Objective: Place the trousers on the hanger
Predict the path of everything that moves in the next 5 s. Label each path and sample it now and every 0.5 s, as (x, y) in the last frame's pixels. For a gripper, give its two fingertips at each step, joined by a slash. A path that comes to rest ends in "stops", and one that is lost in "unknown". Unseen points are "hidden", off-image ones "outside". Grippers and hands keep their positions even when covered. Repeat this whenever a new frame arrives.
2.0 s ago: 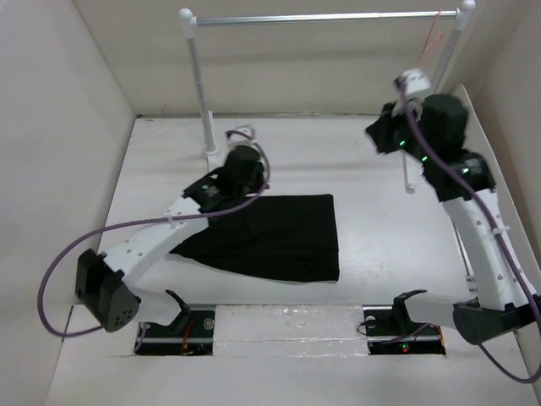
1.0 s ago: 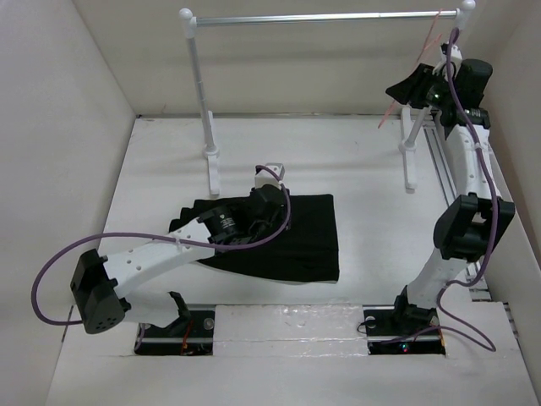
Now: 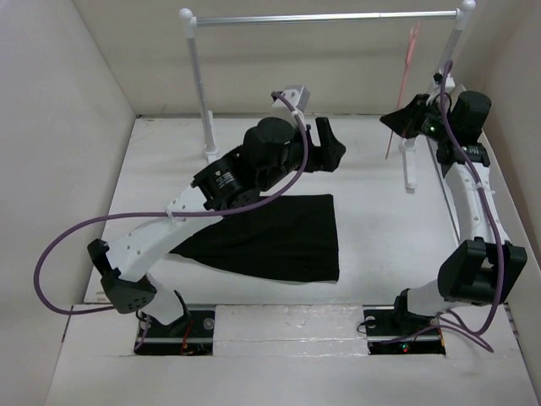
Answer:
black trousers: (260, 237) (260, 237) (260, 237) (260, 237) (260, 237) (260, 237) (260, 237) (268, 239) (301, 238) (307, 239) (307, 238)
pink wire hanger: (402, 89) (376, 141) (364, 156) (361, 172) (340, 225) (340, 241) (341, 239) (338, 239) (314, 241) (297, 240) (295, 234)
robot's left gripper: (315, 145)/(344, 148) (346, 140)/(375, 144) (350, 142)/(370, 142) (358, 148)/(361, 148) (332, 202)/(335, 202) (330, 220)/(333, 219) (330, 222)/(332, 221) (326, 222)/(328, 221) (302, 225)/(304, 224) (284, 223)/(286, 222) (286, 219)/(289, 219)
robot's right gripper: (381, 116)/(381, 116) (363, 168)/(363, 168) (352, 185)/(352, 185) (350, 197)/(358, 195) (365, 222)/(367, 221) (335, 239)/(338, 237) (329, 237)/(337, 235) (334, 237)/(334, 237) (368, 228)/(368, 228) (373, 233)/(373, 233) (372, 236)/(372, 236)

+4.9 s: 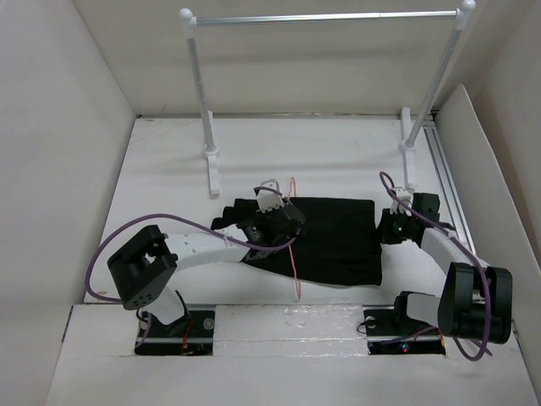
black trousers: (307, 239) (308, 229) (313, 195) (311, 194) (309, 193) (321, 170) (357, 123) (373, 113) (393, 123) (399, 116) (401, 117)
pink wire hanger: (294, 237) (301, 218) (309, 178) (312, 171) (315, 164) (335, 134) (380, 79) (401, 67) (416, 73) stops
robot's left gripper: (285, 219)/(288, 219) (295, 197)/(298, 196) (302, 154)/(305, 154) (308, 158)/(311, 158) (307, 148)/(312, 148) (294, 128)/(329, 125) (242, 170)/(278, 166) (238, 191)/(272, 185) (243, 191)/(277, 186) (246, 192)/(281, 187) (255, 184)/(291, 180)
robot's right gripper: (372, 236)/(372, 236) (366, 222)/(383, 219) (338, 192)/(353, 176) (285, 215)/(295, 206) (287, 206)/(287, 205) (303, 166)/(303, 166) (356, 100)/(356, 100) (377, 81)/(377, 81) (393, 92)/(393, 92) (401, 85)/(416, 94) (415, 118)/(442, 125)

